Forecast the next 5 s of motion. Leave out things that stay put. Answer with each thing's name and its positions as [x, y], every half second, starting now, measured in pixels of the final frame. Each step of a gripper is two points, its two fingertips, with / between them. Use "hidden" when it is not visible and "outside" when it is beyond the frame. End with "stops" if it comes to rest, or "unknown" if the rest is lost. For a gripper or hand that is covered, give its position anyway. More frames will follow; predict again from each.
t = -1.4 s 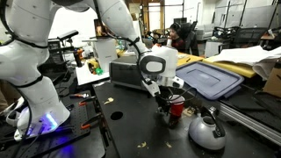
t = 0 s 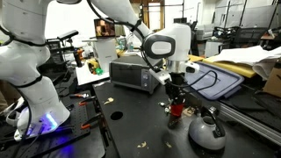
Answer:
small wrapped candy: [173, 102] [174, 98] [174, 95] [175, 99] stops
gripper: [174, 106]/[172, 104] [177, 102]/[175, 100] [176, 98]/[174, 97] [174, 96]/[171, 94] [177, 94]/[168, 86] [175, 94]/[164, 85] [175, 88]/[161, 81] [171, 87]/[158, 81] [171, 87]/[157, 81] [176, 85]/[162, 78] [177, 77]/[162, 71]

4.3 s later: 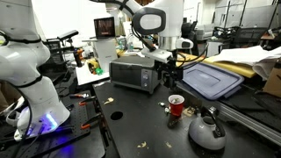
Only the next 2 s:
gripper: [174, 86]/[160, 80] [179, 81]/[165, 74] [170, 70]/[155, 64] [160, 62]/[146, 57] [151, 56]/[138, 53]

